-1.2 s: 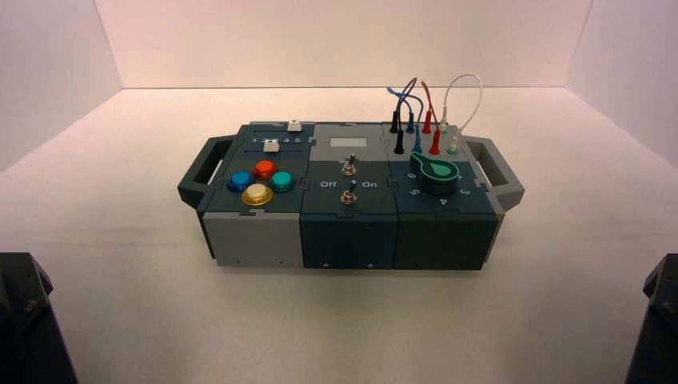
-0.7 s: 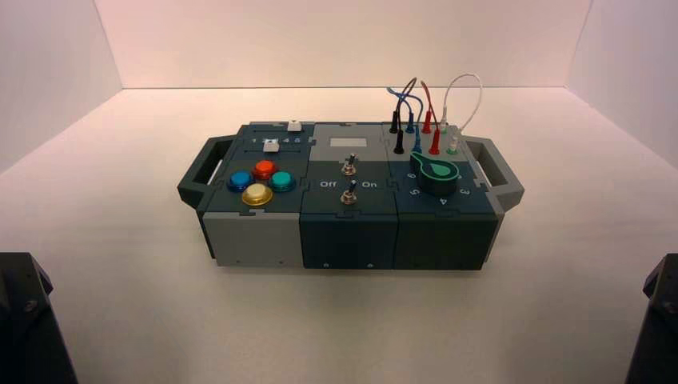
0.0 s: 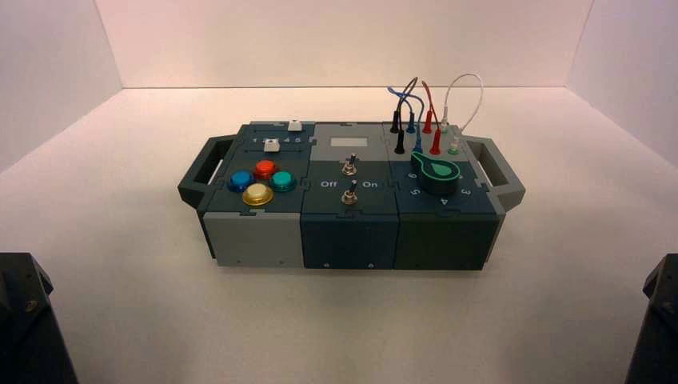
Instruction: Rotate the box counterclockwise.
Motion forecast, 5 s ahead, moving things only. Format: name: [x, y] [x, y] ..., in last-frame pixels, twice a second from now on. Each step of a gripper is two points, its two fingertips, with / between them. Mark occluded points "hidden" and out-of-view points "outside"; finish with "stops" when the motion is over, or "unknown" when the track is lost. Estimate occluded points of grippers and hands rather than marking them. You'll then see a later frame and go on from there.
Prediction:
control box with buttons, switches and wires: [351, 194] [351, 194] [351, 194] [351, 194] [351, 194] [351, 194] [351, 194] [350, 194] [350, 192] [342, 188] [336, 185]
robot's left gripper: outside outside [275, 36]/[275, 36] [285, 89]/[285, 89] [286, 105]/[286, 105] [289, 107]/[289, 107] [289, 108]/[289, 108] [296, 120]/[297, 120] [292, 129]/[292, 129] [286, 128]/[286, 128] [283, 129]/[283, 129]
robot's right gripper: outside outside [471, 79]/[472, 79] [441, 157]/[442, 157] [459, 203]/[460, 204] [469, 225]/[470, 225] [455, 235]/[456, 235] [449, 242]/[450, 242] [447, 242]/[448, 242] [460, 226]/[460, 225] [458, 200]/[459, 200]

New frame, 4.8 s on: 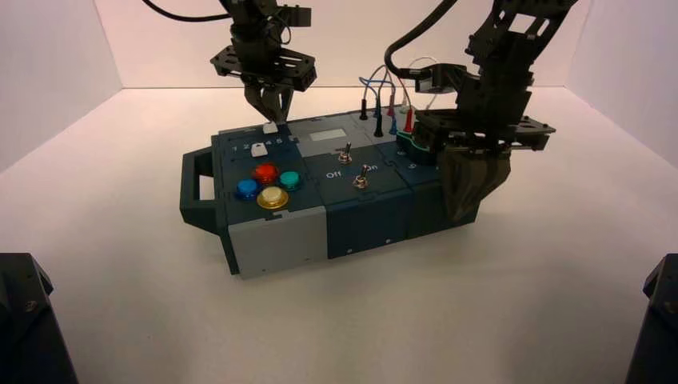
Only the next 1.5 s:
robot's left gripper: [284, 126]/[285, 126] [279, 132]/[279, 132] [275, 135]/[275, 135] [279, 139]/[279, 140]
robot's right gripper: [455, 213]/[456, 213] [459, 185]/[460, 185] [446, 165]/[447, 165] [433, 141]/[433, 141]

